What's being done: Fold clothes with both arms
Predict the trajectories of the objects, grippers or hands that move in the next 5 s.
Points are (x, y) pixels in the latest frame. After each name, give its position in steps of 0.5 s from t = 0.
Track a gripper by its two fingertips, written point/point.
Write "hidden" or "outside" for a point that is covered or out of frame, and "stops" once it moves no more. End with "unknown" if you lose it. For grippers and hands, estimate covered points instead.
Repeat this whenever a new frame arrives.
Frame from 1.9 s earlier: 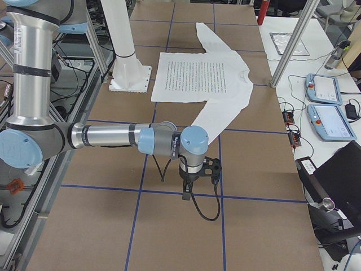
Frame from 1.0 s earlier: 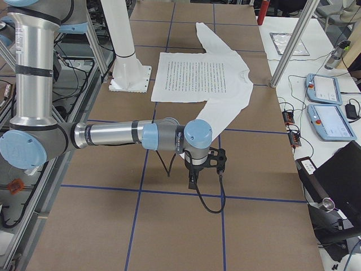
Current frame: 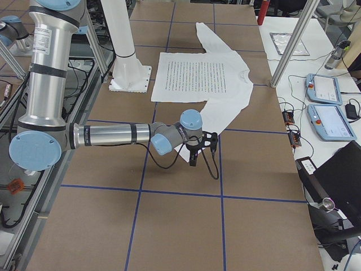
white long-sleeved shirt: (208, 82) (208, 82) (208, 82) (208, 82) (208, 82) (208, 82) (208, 81) (207, 79) (207, 77) stops
robot's right gripper: (196, 147)/(194, 163) (189, 144)/(188, 158) (187, 147)/(186, 161) (185, 149)/(185, 162) (184, 151)/(184, 162) (184, 153)/(184, 156) (186, 148)/(186, 149) (198, 123)/(198, 124) (219, 74)/(219, 75) (229, 44)/(229, 44) (219, 42)/(219, 43)

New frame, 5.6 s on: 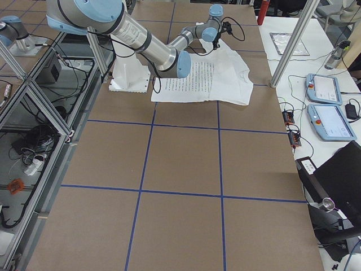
robot's left gripper: outside/(212, 0) outside/(212, 1) outside/(213, 1) outside/(214, 1) outside/(215, 1) outside/(215, 1) (211, 4)/(211, 8) (201, 14)/(204, 17) (196, 21)/(199, 24) (195, 23)/(197, 27) (195, 24)/(197, 28)
robot's right gripper: (214, 49)/(215, 50) (216, 45)/(216, 46) (216, 41)/(216, 42) (215, 42)/(215, 43) (212, 34)/(215, 42) (213, 34)/(215, 44) (219, 52)/(220, 62) (221, 76)/(223, 86) (218, 89)/(221, 101) stops

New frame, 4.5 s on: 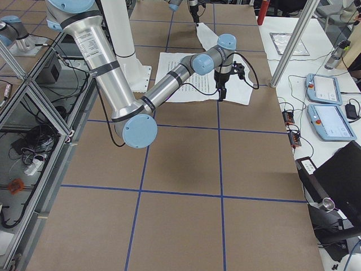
robot's left gripper: (195, 23)/(197, 27) (195, 24)/(197, 28) (195, 24)/(197, 27) (196, 24)/(197, 27) (196, 24)/(197, 27) (197, 25)/(197, 26) (204, 22)/(204, 22) (219, 20)/(219, 20) (227, 24)/(227, 24) (222, 37)/(222, 37) (214, 46)/(215, 46)
robot's right gripper: (217, 89)/(220, 101) (217, 88)/(220, 100) (217, 88)/(220, 100) (216, 89)/(219, 101) (216, 89)/(219, 101) (216, 89)/(219, 101) (216, 91)/(218, 103) (214, 99)/(216, 111) (211, 107)/(213, 120) (209, 112)/(212, 124) (209, 113)/(211, 126)

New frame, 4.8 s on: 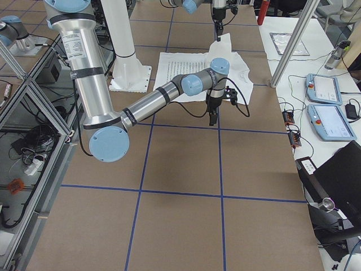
robot's left gripper: (218, 42)/(218, 42) (211, 49)/(211, 50) (215, 60)/(215, 60) (210, 75)/(210, 75) (207, 76)/(208, 80) (206, 66)/(206, 72) (199, 50)/(197, 56) (192, 39)/(190, 45) stops
robot's right gripper: (209, 112)/(211, 125) (209, 113)/(211, 126) (209, 114)/(211, 127) (210, 114)/(212, 127) (210, 113)/(212, 126) (211, 108)/(212, 121) (194, 97)/(192, 109) (168, 91)/(166, 101) (156, 91)/(154, 101) (155, 94)/(152, 103) (154, 96)/(152, 104)

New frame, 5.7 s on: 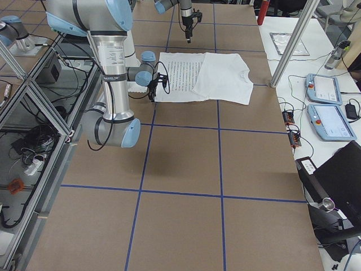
robot's left gripper: (191, 37)/(189, 43) (191, 38)/(190, 43) (191, 37)/(189, 43) (186, 36)/(185, 42) (169, 43)/(170, 48) (161, 50)/(162, 55) (161, 51)/(163, 56) (162, 52)/(163, 57) (162, 54)/(162, 56) (162, 54)/(162, 54) (162, 50)/(162, 50)
robot's right gripper: (155, 97)/(153, 102) (155, 97)/(154, 102) (154, 98)/(154, 99) (156, 94)/(156, 94) (159, 92)/(159, 92) (160, 91)/(160, 91) (160, 91)/(160, 91) (160, 91)/(160, 91) (160, 91)/(160, 91) (161, 91)/(161, 91) (166, 89)/(166, 90)

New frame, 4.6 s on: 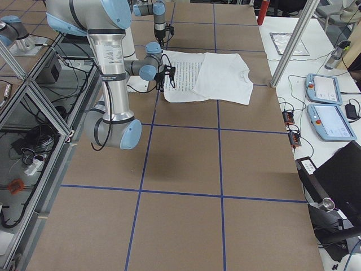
white long-sleeved shirt: (206, 77) (210, 77) (214, 77) (218, 76) (223, 76) (225, 76) (226, 77) stops
robot's left gripper: (162, 53)/(162, 53) (163, 48)/(163, 49) (178, 39)/(178, 39) (200, 31)/(200, 31) (218, 32)/(218, 32) (229, 38)/(229, 38) (234, 44)/(234, 44) (238, 47)/(239, 47) (242, 48)/(242, 48) stops
robot's right gripper: (162, 91)/(162, 92) (167, 88)/(167, 89) (173, 83)/(173, 83) (188, 75)/(188, 75) (214, 75)/(213, 75) (236, 79)/(236, 80) (243, 86)/(243, 87) (244, 91)/(244, 91) (244, 94)/(244, 94) (245, 92)/(245, 92) (245, 89)/(245, 92)

